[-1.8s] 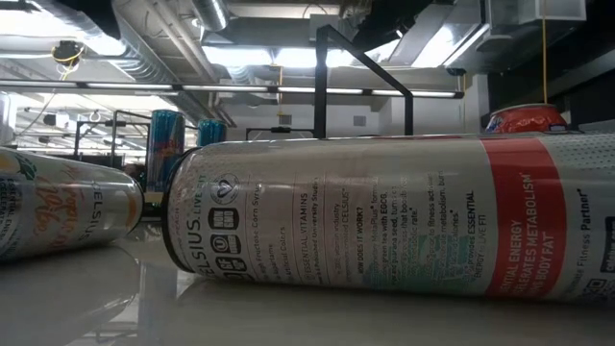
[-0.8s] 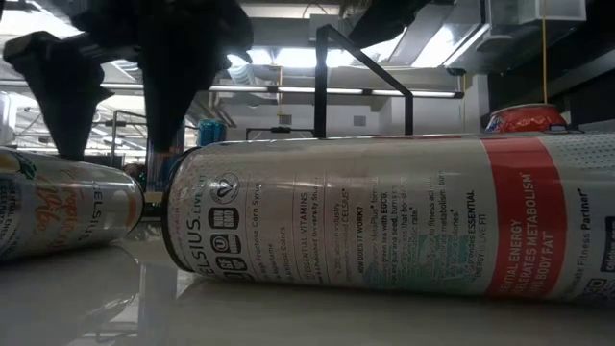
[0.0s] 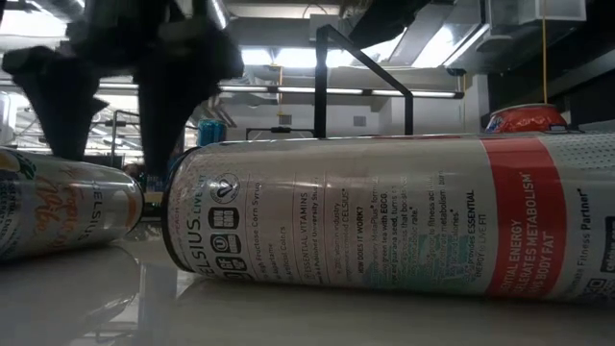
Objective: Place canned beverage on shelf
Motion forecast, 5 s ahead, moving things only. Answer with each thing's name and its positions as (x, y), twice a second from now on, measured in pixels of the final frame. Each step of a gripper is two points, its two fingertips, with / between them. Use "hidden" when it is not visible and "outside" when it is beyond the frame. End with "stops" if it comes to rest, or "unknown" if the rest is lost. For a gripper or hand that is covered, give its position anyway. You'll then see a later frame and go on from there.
white Celsius Tropical Vibe can: (50, 204) (50, 204) (50, 204) (53, 203) (67, 200) (159, 164) (202, 149) (211, 140) (216, 128) (219, 99) (235, 86)
robot's left gripper: (69, 179)/(148, 179) (69, 219)/(146, 220) (81, 230)/(153, 229) (75, 230)/(141, 230) (120, 212)/(178, 204) (184, 136)/(227, 114) (192, 131)/(232, 109) (206, 122)/(237, 106) (232, 94)/(249, 84) (232, 69)/(246, 52) (246, 50)/(256, 41)

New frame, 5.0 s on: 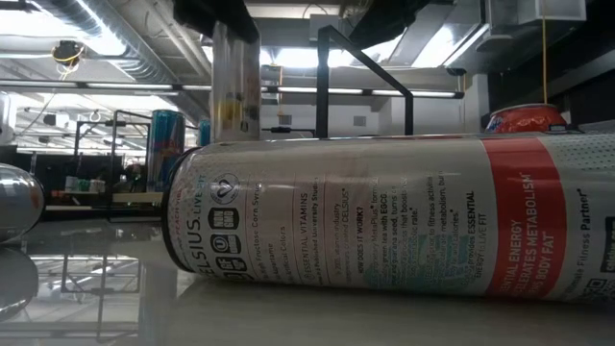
white Celsius Tropical Vibe can: (235, 86) (263, 94) (277, 106) (290, 118) (304, 130) stops
robot's left gripper: (246, 50)/(256, 41) (271, 61)/(280, 54) (306, 85)/(312, 79) (313, 97)/(318, 93) (314, 97)/(320, 92) (313, 98)/(320, 93) (312, 95)/(320, 88) (310, 76)/(328, 59) (314, 72)/(339, 43) (304, 74)/(333, 50) (301, 86)/(333, 66)

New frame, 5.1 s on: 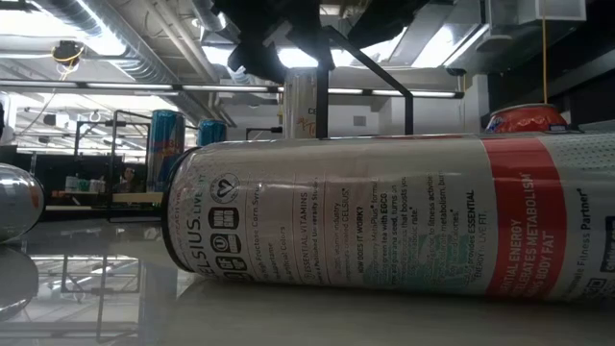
white Celsius Tropical Vibe can: (304, 130) (302, 128) (300, 126) (291, 123) (270, 123) (260, 128) (256, 135) (253, 143) (250, 146) stops
robot's left gripper: (301, 87)/(333, 68) (296, 103)/(328, 89) (302, 102)/(325, 92) (298, 95)/(315, 87) (273, 89)/(285, 84) (263, 118)/(274, 114) (262, 121)/(272, 117) (260, 123)/(271, 119) (255, 127)/(267, 122) stops

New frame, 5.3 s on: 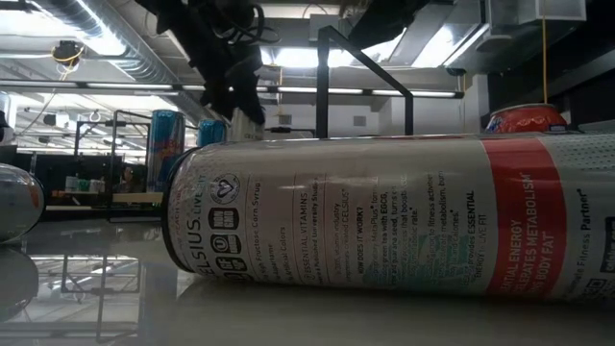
robot's left gripper: (249, 131)/(262, 126) (248, 131)/(261, 127) (247, 132)/(263, 127) (248, 112)/(264, 102) (243, 65)/(257, 44) (247, 35)/outside (209, 17)/outside outside outside outside outside/(38, 180)

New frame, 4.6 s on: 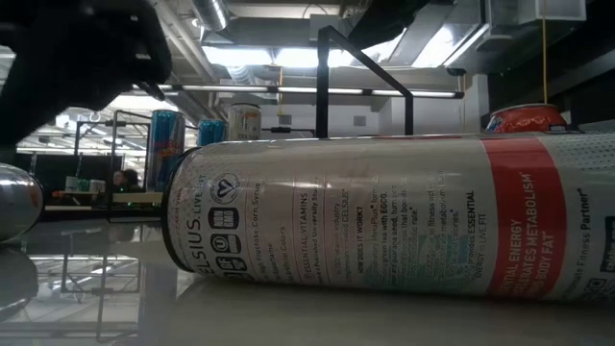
robot's left gripper: outside outside/(39, 182) outside/(28, 209) outside/(28, 214) outside/(34, 214) outside/(40, 214) outside/(30, 214) outside/(27, 215) outside/(36, 217) outside/(20, 228) outside/(6, 226)

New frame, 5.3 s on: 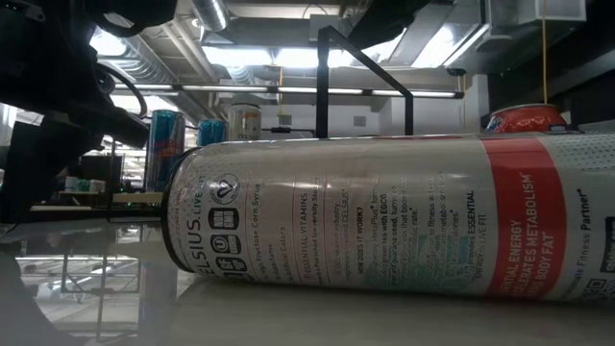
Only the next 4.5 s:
white and orange Celsius can: (0, 202) (12, 198) (54, 191) (108, 175) (159, 150) (209, 125) (221, 128) (215, 138) stops
robot's left gripper: outside/(2, 225) outside/(51, 201) (76, 178)/(132, 176) (125, 117)/(169, 115) (187, 83)/(220, 79) (206, 85)/(236, 85) (214, 91)/(243, 95) (200, 106)/(229, 110) (206, 103)/(235, 108) (210, 110)/(238, 116)

